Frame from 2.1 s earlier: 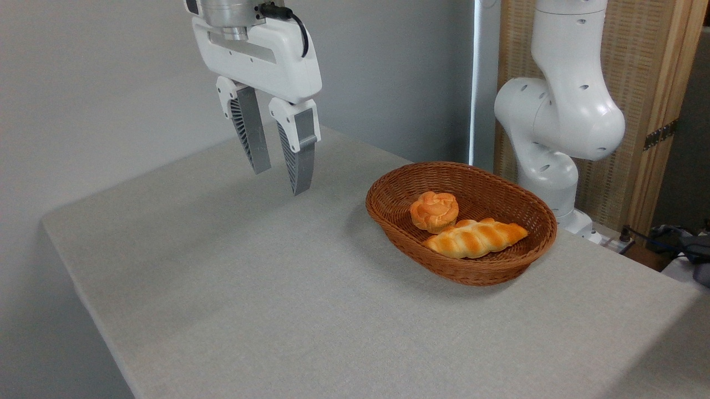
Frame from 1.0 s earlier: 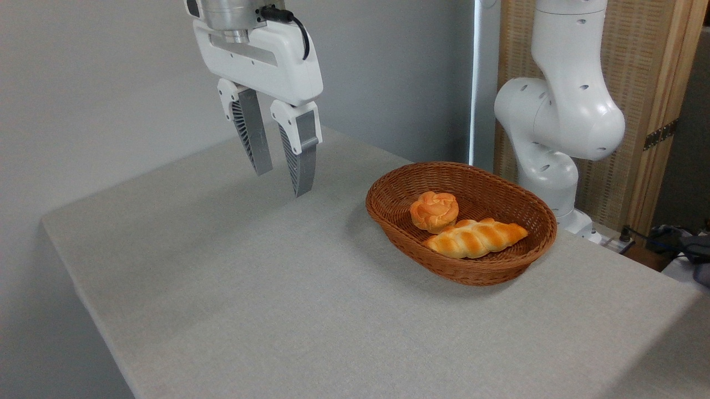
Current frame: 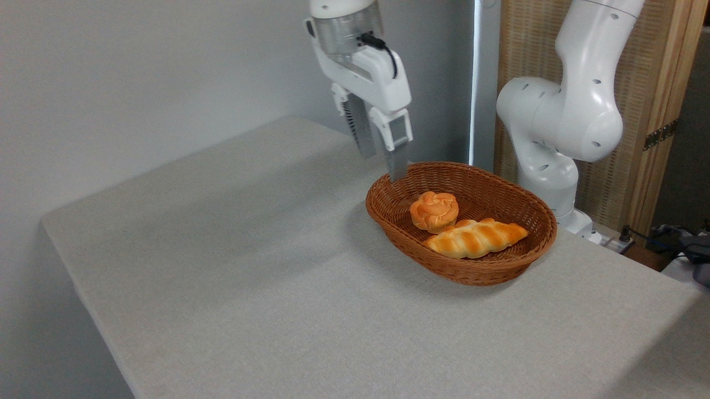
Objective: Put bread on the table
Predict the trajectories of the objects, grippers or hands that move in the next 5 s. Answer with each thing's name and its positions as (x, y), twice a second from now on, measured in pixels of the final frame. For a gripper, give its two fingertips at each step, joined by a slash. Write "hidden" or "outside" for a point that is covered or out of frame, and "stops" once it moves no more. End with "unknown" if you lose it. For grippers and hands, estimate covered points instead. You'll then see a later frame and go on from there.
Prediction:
round orange bread roll: (434, 212) (434, 212) (434, 212) (434, 212) (434, 213) (433, 213) (432, 213) (424, 204) (415, 194) (375, 182) (317, 217)
white gripper with grey fingers: (369, 156)/(399, 180) (416, 172)/(439, 193) (420, 183)/(441, 203) (423, 194)/(443, 214) (424, 201)/(442, 221) (427, 205)/(440, 219) (430, 209)/(437, 218) (423, 201)/(429, 208) (413, 190)/(419, 196) (375, 175)/(380, 183) (316, 210)/(321, 219)

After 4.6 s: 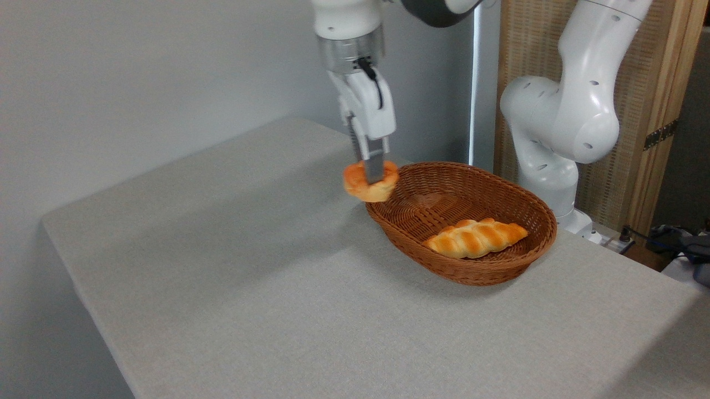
round orange bread roll: (371, 181) (311, 221) (257, 259) (256, 268) (258, 274) stops
white gripper with grey fingers: (371, 174)/(375, 182) (310, 214)/(315, 223) (256, 250)/(260, 260) (254, 260)/(257, 271) (248, 250)/(255, 276) (235, 223)/(253, 254) (241, 207)/(278, 233) (253, 197)/(297, 221) (262, 191)/(305, 214) (267, 193)/(309, 216) (268, 193)/(311, 216)

